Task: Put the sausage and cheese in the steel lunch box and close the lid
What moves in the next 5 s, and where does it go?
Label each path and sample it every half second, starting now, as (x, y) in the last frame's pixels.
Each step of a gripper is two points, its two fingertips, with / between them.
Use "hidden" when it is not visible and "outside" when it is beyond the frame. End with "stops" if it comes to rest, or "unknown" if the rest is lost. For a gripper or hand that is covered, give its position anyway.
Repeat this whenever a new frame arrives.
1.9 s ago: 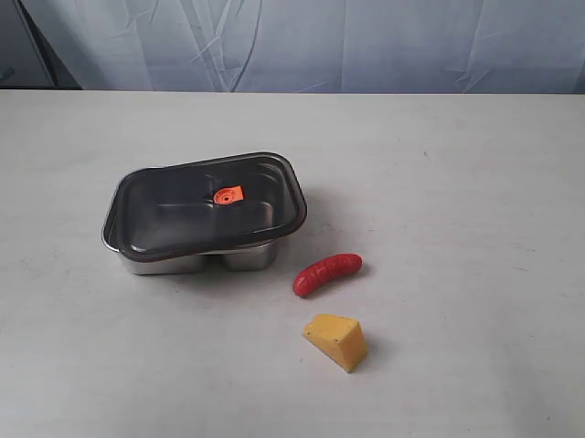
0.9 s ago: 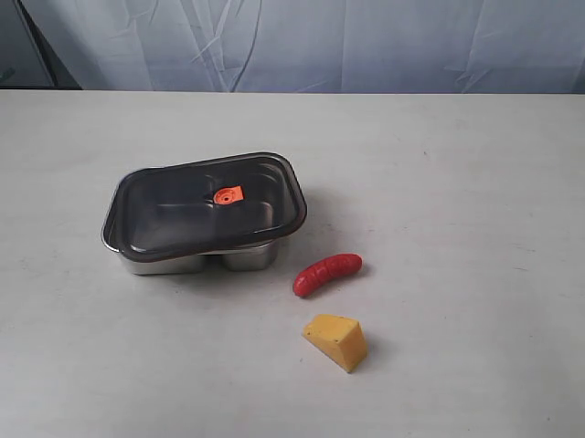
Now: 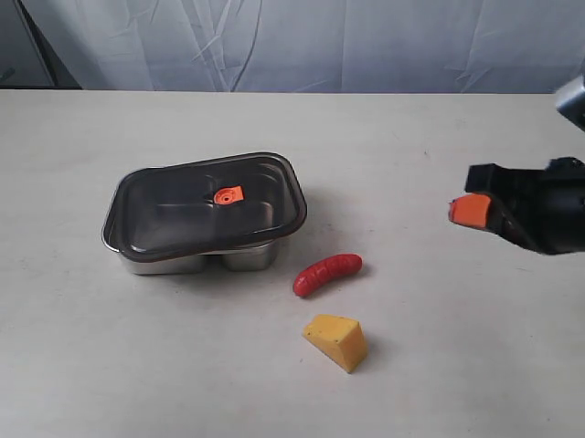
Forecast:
dark translucent lid with orange valve: (206, 205) (206, 205) (206, 205) (206, 205) (204, 205) (207, 162) (305, 96) (388, 139) (456, 221) (511, 287) (511, 287)
robot's right gripper: (460, 208)/(460, 208) (408, 154)/(408, 154) (336, 184)/(348, 203) (287, 188)/(305, 211) (286, 200)/(295, 210) (279, 139)/(287, 146) (343, 58)/(355, 56) (490, 97)/(503, 84) (487, 261)/(503, 251) (431, 329)/(457, 319) (349, 314)/(394, 294)

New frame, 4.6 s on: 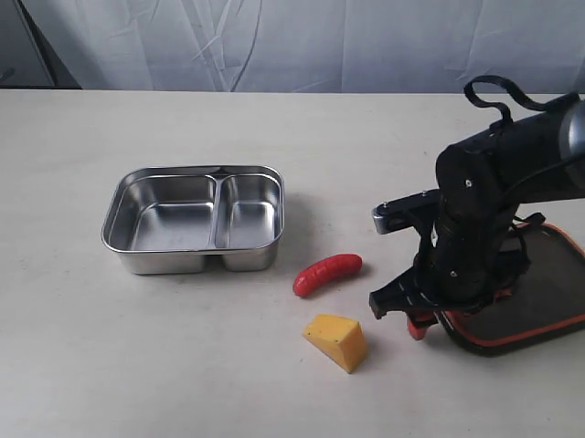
yellow cheese wedge: (337, 341) (337, 341) (337, 341) (341, 342) (274, 240) (246, 210) (254, 223) (261, 226) stops
red sausage: (326, 273) (326, 273) (326, 273) (326, 273) (326, 273) (326, 273) (326, 273) (326, 273) (326, 273) (322, 271) (314, 271)
robot's right gripper: (417, 331)/(459, 317) (332, 319)/(375, 296) (317, 340)/(358, 313) (326, 347)/(354, 328) (259, 233)/(291, 220) (230, 216)/(259, 205) (224, 211)/(264, 196) (256, 201)/(293, 172) (359, 273)/(376, 230) (334, 269)/(351, 227) (328, 273)/(345, 236)

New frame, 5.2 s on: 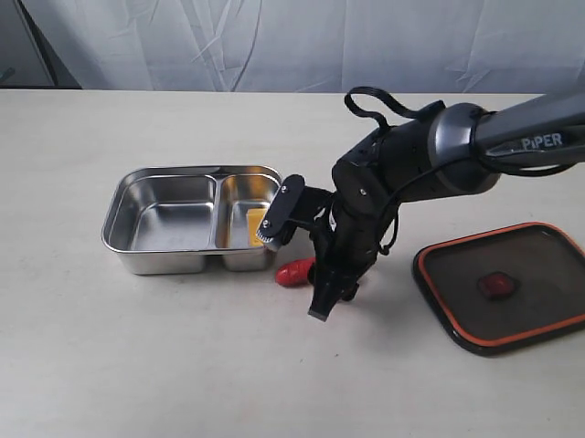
red sausage: (311, 271) (314, 260) (267, 231) (167, 199) (167, 246) (168, 243) (174, 239) stops
robot's right gripper: (328, 292)/(344, 255) (330, 284)/(341, 262) (335, 243)/(352, 221) (184, 210)/(202, 191) (188, 219)/(202, 206) (355, 193)/(355, 193) (463, 305)/(463, 305) (458, 279)/(458, 279) (415, 219)/(415, 219) (437, 260)/(437, 260) (448, 304)/(452, 303)

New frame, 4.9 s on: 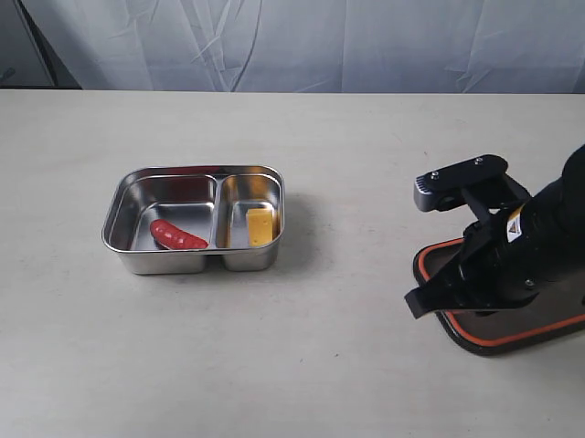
dark translucent lid with orange valve: (511, 287) (511, 287) (511, 288) (520, 299) (509, 282) (479, 240) (360, 178) (313, 126) (295, 102) (264, 81) (231, 94)
robot's left gripper: outside outside outside outside outside outside (54, 355)/(54, 360) outside outside (72, 137)/(98, 150) (128, 165)/(139, 170)
robot's right gripper: (450, 300)/(450, 300) (431, 329)/(474, 311) (442, 341)/(479, 326) (451, 342)/(463, 337) (444, 317)/(458, 313) (416, 255)/(431, 254) (311, 176)/(322, 180) (270, 116)/(279, 123) (236, 154)/(248, 157) (201, 46)/(216, 54) (184, 63)/(199, 71)

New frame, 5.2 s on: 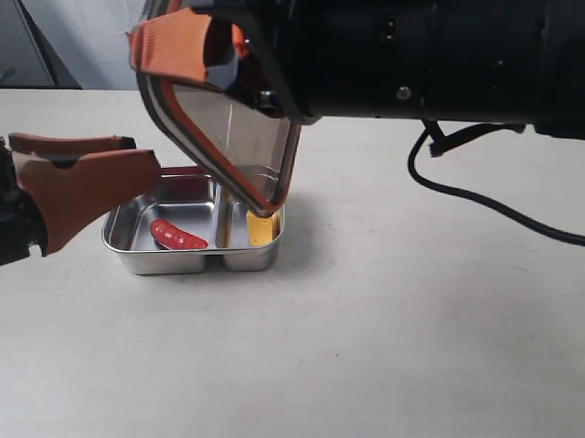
dark translucent lid with orange valve: (218, 99) (192, 105) (174, 112) (162, 101) (148, 95) (110, 88) (111, 113) (124, 133) (141, 139) (148, 137) (147, 119)
robot's left gripper: (134, 149)/(154, 164) (139, 139)/(157, 171) (129, 124)/(148, 150) (116, 126)/(128, 140) (67, 81)/(83, 91) (42, 89)/(60, 103) (45, 117)/(60, 134) (58, 137)/(71, 155) (83, 146)/(94, 164) (85, 146)/(97, 165) (91, 151)/(102, 170)
robot's right gripper: (140, 49)/(158, 58) (118, 39)/(138, 48) (28, 61)/(54, 69) (63, 105)/(67, 105) (91, 185)/(91, 185) (240, 146)/(240, 146) (182, 118)/(182, 118) (167, 110)/(170, 114) (152, 85)/(191, 151) (131, 98)/(143, 116) (142, 117)/(156, 130)

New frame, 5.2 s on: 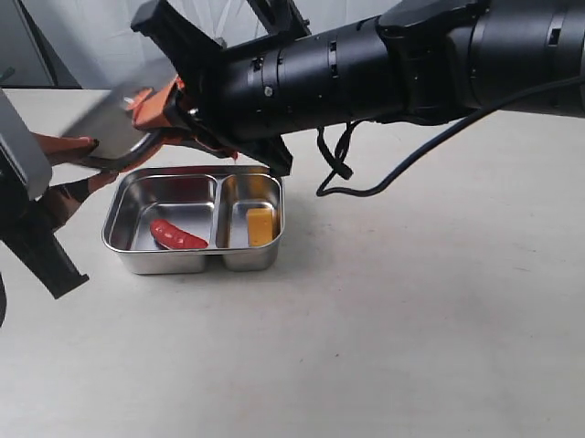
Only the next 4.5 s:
dark translucent lid with orange valve: (146, 111) (221, 85) (234, 150) (212, 166) (189, 182) (196, 188) (205, 187) (208, 188) (214, 193) (220, 195)
yellow cheese wedge: (261, 226) (261, 226) (261, 226) (261, 226) (261, 226) (274, 220) (280, 218) (281, 217) hidden hidden
red sausage: (177, 237) (177, 237) (177, 237) (177, 237) (178, 237) (195, 232) (202, 230) stops
steel two-compartment lunch box: (195, 218) (195, 218) (195, 218) (195, 218) (195, 218) (210, 213) (216, 211) stops
robot's left gripper: (88, 143)/(109, 174) (75, 120)/(123, 166) (34, 116)/(79, 128) (19, 120)/(65, 126) (19, 120)/(65, 126) (24, 124)/(69, 131) (58, 155)/(97, 164) (69, 169)/(105, 178) stops
robot's right gripper: (151, 118)/(164, 129) (235, 105)/(246, 113) (269, 151)/(274, 160) (255, 169)/(262, 176) (221, 190)/(227, 197) (257, 186)/(263, 193) (264, 192)/(270, 200) (271, 191)/(278, 198) (281, 200)/(291, 209) (285, 201)/(298, 210)

